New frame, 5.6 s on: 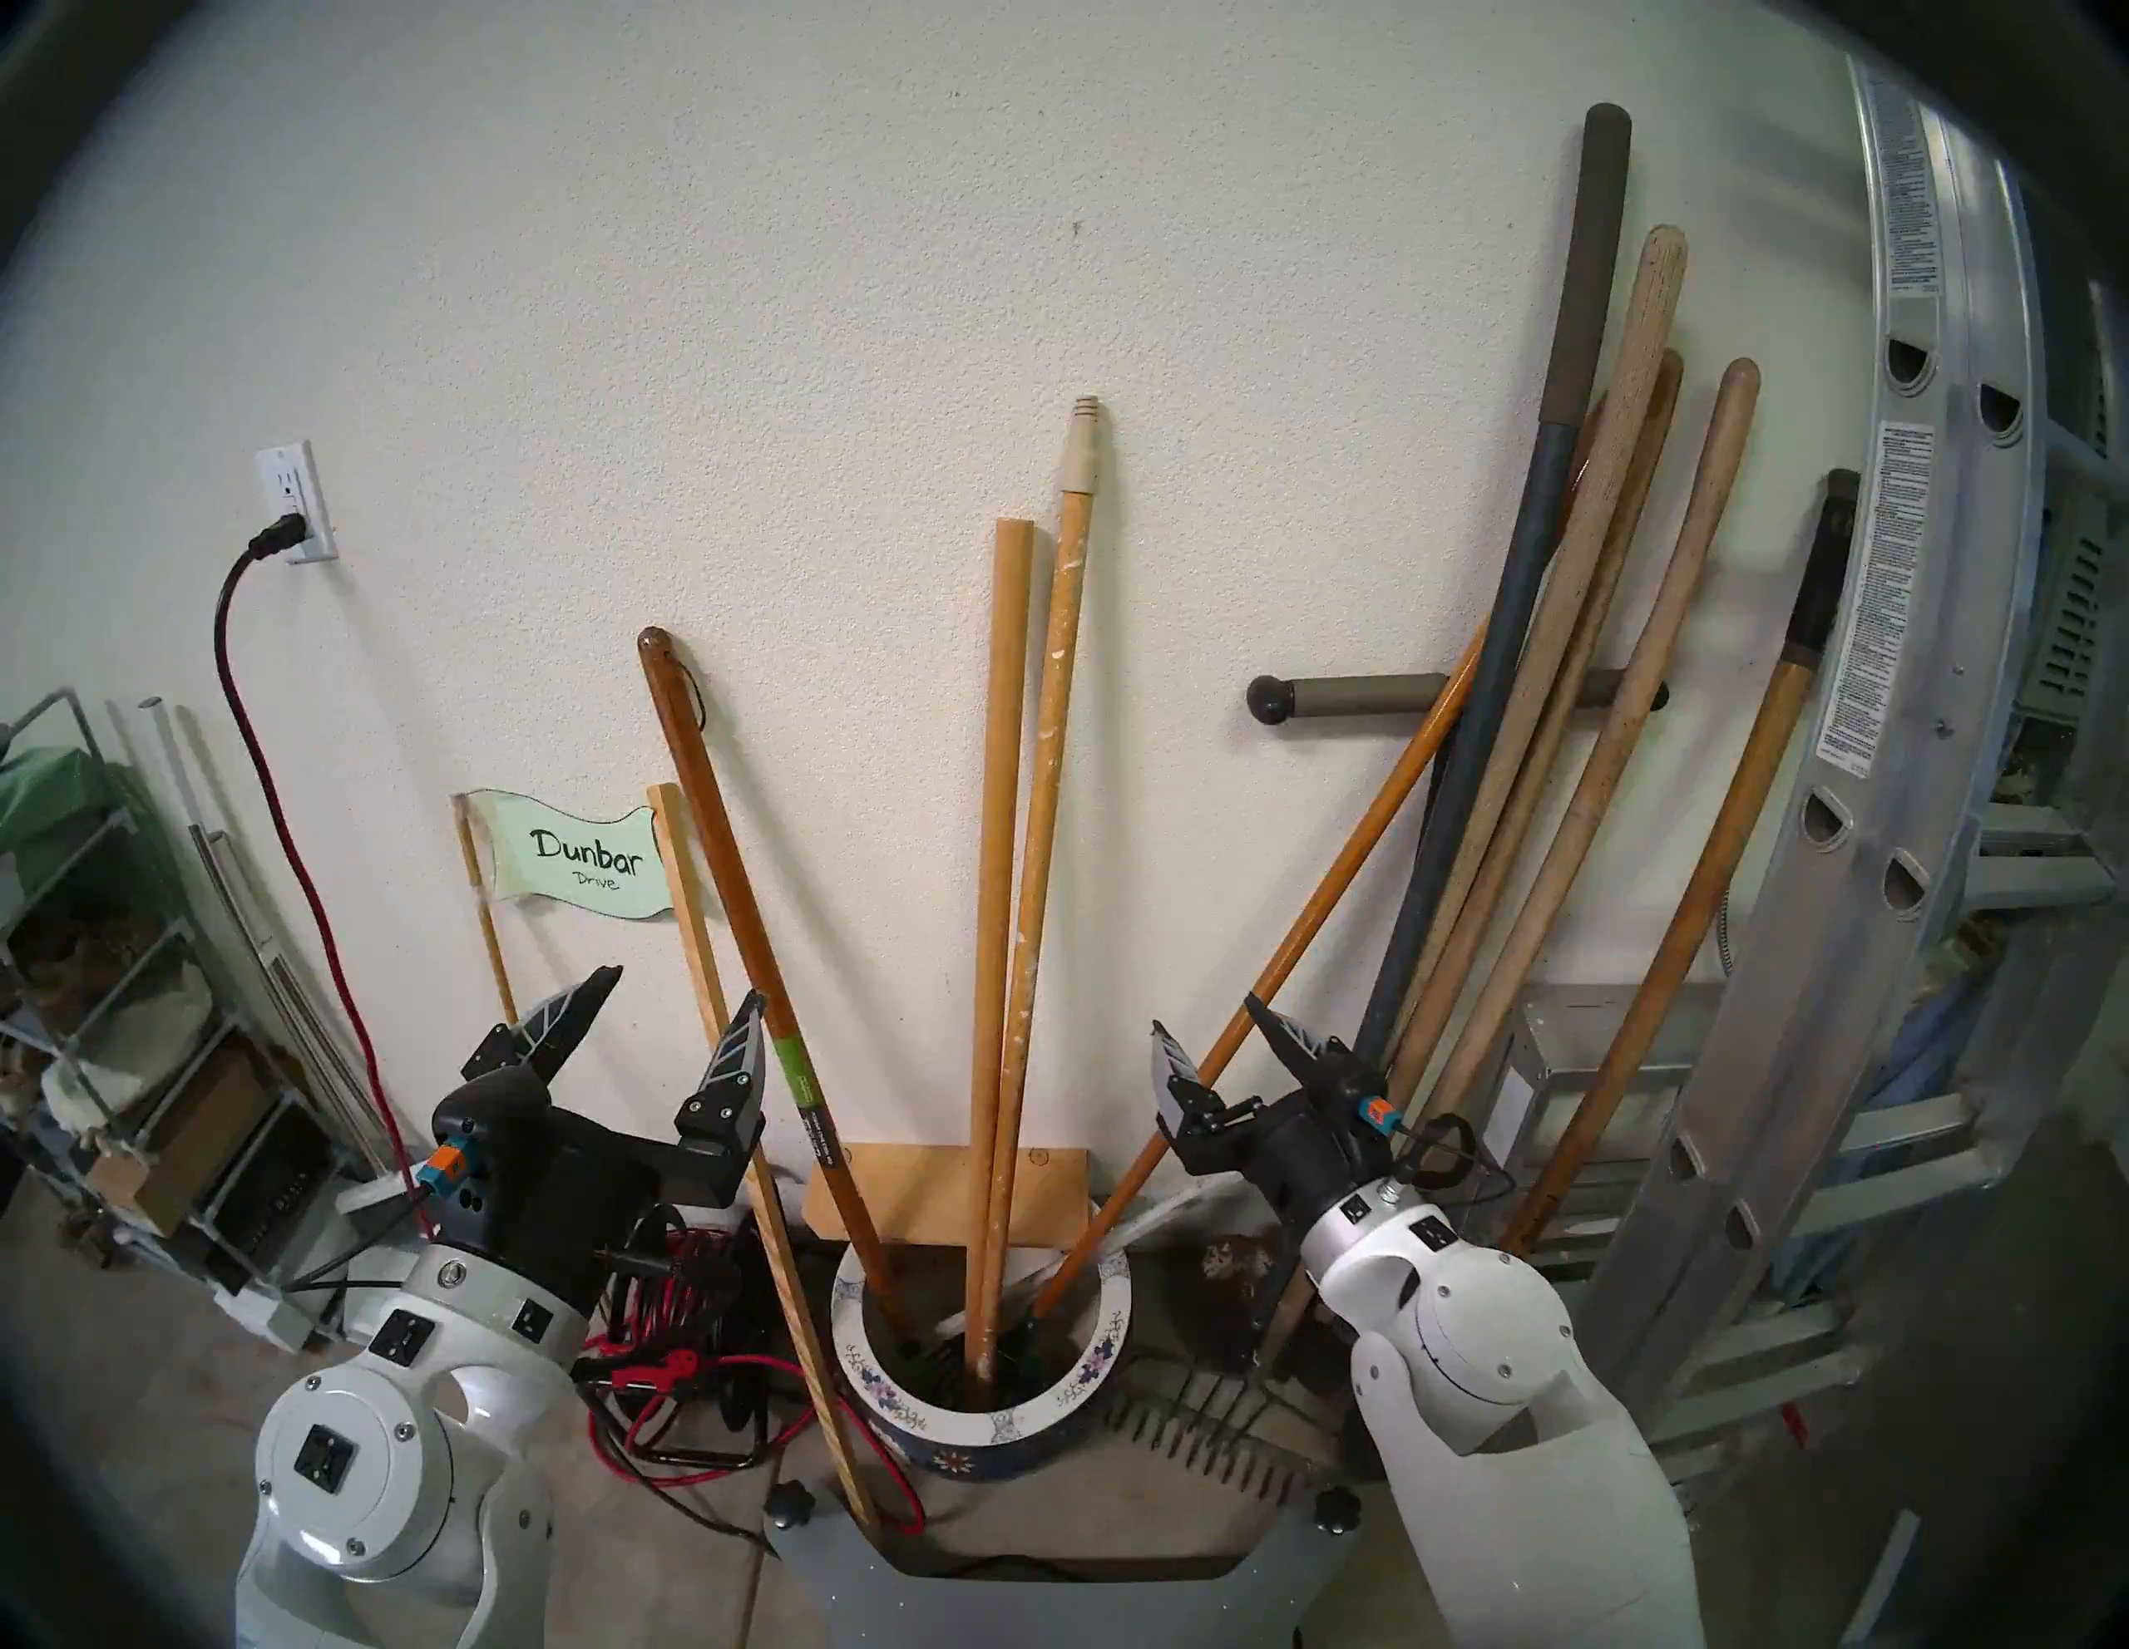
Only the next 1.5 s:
robot's right gripper: (1244, 1006)/(1155, 1025) (1310, 1045)/(1220, 1066) (1332, 1060)/(1239, 1088) (1344, 1067)/(1250, 1094)

